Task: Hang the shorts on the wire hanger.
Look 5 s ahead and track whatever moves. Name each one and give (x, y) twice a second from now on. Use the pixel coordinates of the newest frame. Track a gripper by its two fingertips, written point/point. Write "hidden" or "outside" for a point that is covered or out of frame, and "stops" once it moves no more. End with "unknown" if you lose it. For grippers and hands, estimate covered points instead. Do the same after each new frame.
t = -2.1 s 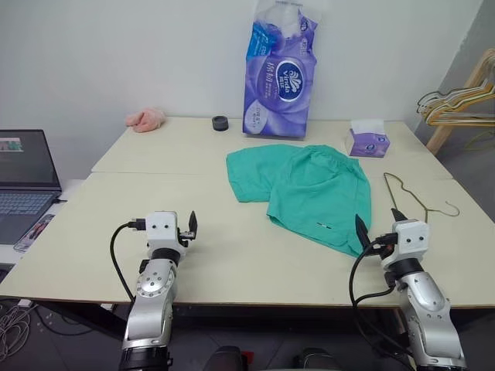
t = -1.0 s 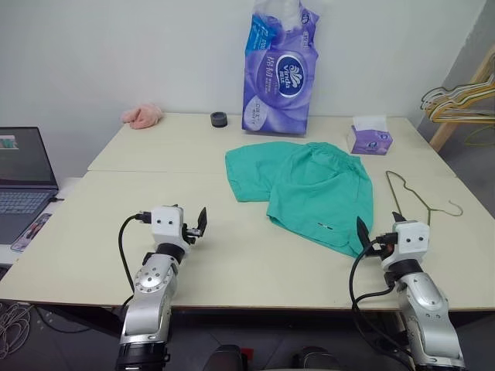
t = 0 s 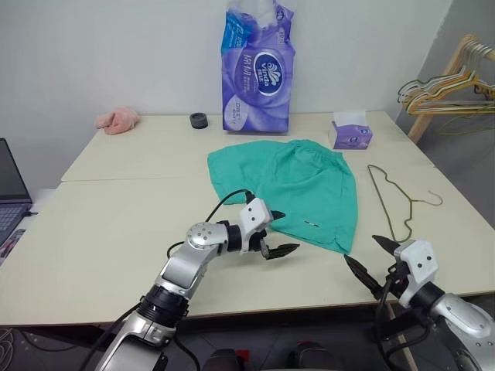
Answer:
green shorts: (292, 188) (289, 187) (277, 186) (277, 186) (270, 184) (270, 186) (271, 188) (254, 194) (246, 196) (246, 191) (253, 187)
olive-green wire hanger: (398, 202) (393, 200) (380, 194) (381, 194) (376, 193) (380, 194) (389, 196) (391, 196) (391, 196) (397, 198) (407, 201)
left gripper: (285, 215)/(300, 245) (295, 226)/(308, 258) (318, 232)/(332, 260) (322, 229)/(331, 248) (312, 228)/(316, 234) (298, 236)/(299, 239) (271, 242)/(272, 246) (220, 249)/(220, 253) (186, 233)/(186, 237) (178, 228)/(189, 243) (176, 219)/(189, 233)
right gripper: (343, 254)/(372, 236) (340, 267)/(364, 246) (338, 283)/(359, 252) (357, 257)/(382, 229) (361, 256)/(383, 225) (364, 240)/(387, 209) (355, 239)/(375, 206) (336, 247)/(352, 213) (322, 251)/(334, 215) (316, 249)/(328, 213) (317, 248)/(330, 214)

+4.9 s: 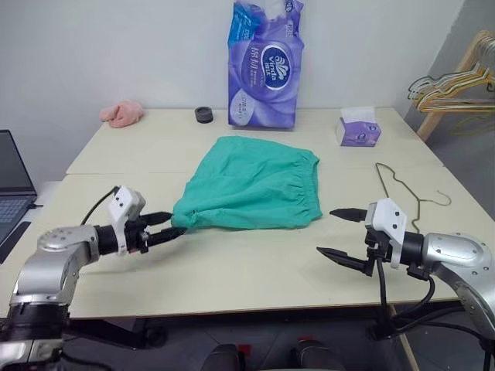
green shorts: (253, 187) (251, 188) (251, 189) (248, 189) (247, 190) (247, 193) (250, 228) (262, 254) (262, 260) stops
olive-green wire hanger: (407, 201) (405, 199) (405, 199) (401, 196) (398, 196) (398, 196) (397, 196) (394, 195) (394, 196) (400, 196) (400, 193)
left gripper: (173, 215)/(188, 229) (186, 233)/(193, 249) (194, 236)/(202, 252) (198, 234)/(203, 246) (201, 237)/(201, 240) (199, 244)/(199, 248) (199, 315)/(197, 319) (195, 332)/(193, 336) (212, 326)/(199, 358) (238, 211)/(244, 245) (240, 184)/(251, 216)
right gripper: (316, 247)/(329, 213) (318, 253)/(330, 218) (322, 248)/(335, 215) (321, 236)/(326, 203) (315, 224)/(314, 199) (312, 220)/(312, 210) (327, 240)/(327, 237) (345, 282)/(345, 278) (354, 301)/(336, 283) (342, 242)/(348, 207) (372, 205)/(398, 189)

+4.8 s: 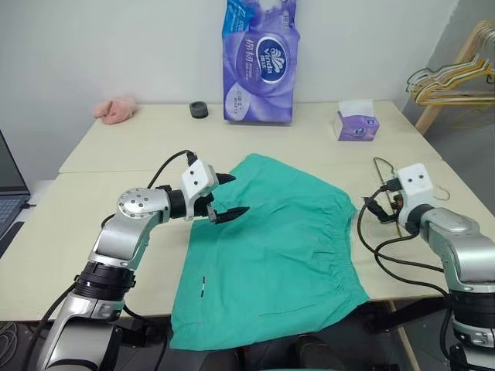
green shorts: (265, 259) (257, 259) (254, 260) (254, 261) (254, 259) stops
olive-green wire hanger: (405, 196) (391, 190) (379, 188) (369, 189) (377, 173) (342, 153) (313, 157) (288, 167) (264, 176) (261, 176) (266, 194)
left gripper: (236, 178)/(250, 208) (247, 194)/(254, 227) (253, 198)/(257, 232) (256, 193)/(261, 227) (239, 167)/(252, 195) (219, 160)/(234, 180) (221, 174)/(231, 188) (228, 192)/(233, 200) (234, 209)/(235, 213) (233, 209)/(233, 212) (233, 218)/(234, 222)
right gripper: (364, 199)/(392, 181) (384, 214)/(408, 202) (394, 220)/(408, 213) (396, 220)/(398, 217) (414, 199)/(416, 196) (386, 170)/(388, 167) (362, 165)/(363, 162) (342, 167)/(343, 164) (322, 169)/(323, 166) (320, 198)/(330, 176) (317, 228)/(327, 197)

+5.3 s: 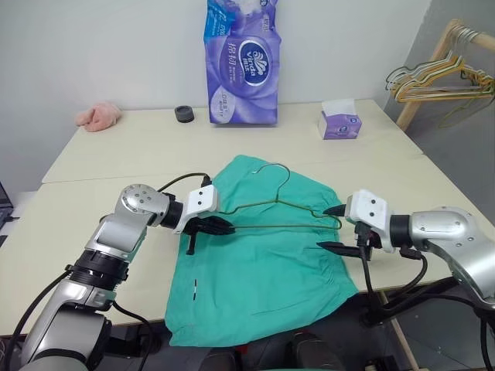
olive-green wire hanger: (273, 210) (276, 217) (278, 217) (297, 201) (340, 226) (382, 251) (395, 264) (384, 255) (366, 231) (355, 205) (315, 212)
left gripper: (234, 226)/(235, 231) (238, 229)/(238, 234) (240, 217)/(242, 226) (232, 150)/(241, 169) (237, 173)/(242, 193) (242, 197)/(244, 218) (248, 205)/(248, 227) (251, 200)/(252, 222) (249, 183)/(254, 206) (244, 155)/(256, 180) (246, 164)/(248, 198)
right gripper: (316, 243)/(323, 212) (314, 243)/(318, 220) (319, 239)/(320, 235) (339, 233)/(340, 230) (363, 270)/(364, 267) (388, 308)/(389, 304) (394, 323)/(396, 320) (383, 314)/(384, 311) (365, 286)/(366, 283) (360, 254)/(361, 251) (347, 246)/(348, 242)

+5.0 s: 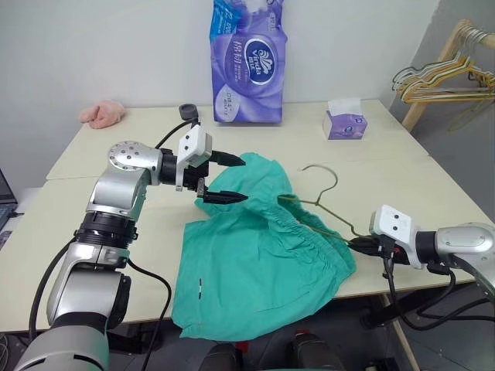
green shorts: (254, 256) (253, 257) (254, 255) (251, 256) (250, 257) (249, 258) (247, 257) (245, 257) (244, 257) (249, 256) (270, 253)
olive-green wire hanger: (315, 212) (315, 221) (311, 199) (290, 206) (283, 207) (274, 203) (270, 201) (269, 196) (270, 194) (271, 194) (271, 199)
left gripper: (246, 164)/(248, 198) (253, 159)/(254, 194) (251, 158)/(252, 192) (246, 159)/(245, 194) (254, 186)/(247, 214) (250, 205)/(249, 212) (245, 209)/(245, 212) (240, 206)/(240, 209) (242, 206)/(242, 209) (242, 207)/(242, 210) (241, 214)/(241, 217)
right gripper: (347, 246)/(348, 242) (349, 264)/(350, 260) (342, 238)/(343, 235) (334, 233)/(334, 230) (330, 230)/(331, 226) (326, 224)/(326, 221) (346, 241)/(351, 227) (364, 265)/(376, 241) (315, 267)/(331, 258) (319, 262)/(321, 259) (344, 244)/(346, 242)

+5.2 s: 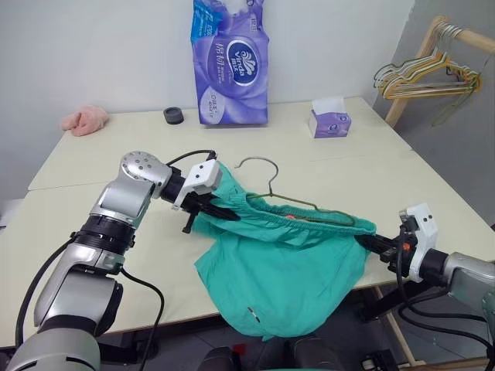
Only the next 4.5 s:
green shorts: (278, 251) (287, 245) (304, 237) (308, 238) (309, 239) (307, 239) (306, 239) (305, 238) (305, 237) (312, 237)
olive-green wire hanger: (271, 201) (279, 207) (292, 206) (299, 207) (302, 209) (300, 209) (296, 209) (295, 205) (299, 201) (302, 201)
left gripper: (240, 216)/(240, 220) (247, 219)/(247, 222) (261, 215)/(261, 218) (267, 217)/(267, 219) (270, 219)/(270, 221) (271, 217)/(272, 221) (255, 197)/(259, 217) (249, 200)/(252, 212) (252, 201)/(252, 203) (258, 201)/(258, 203)
right gripper: (354, 237)/(356, 235) (345, 225)/(346, 222) (333, 215)/(334, 212) (347, 220)/(348, 216) (354, 224)/(358, 213) (350, 222)/(354, 208) (350, 224)/(353, 210) (348, 225)/(352, 215) (350, 224)/(351, 221) (359, 226)/(360, 223)

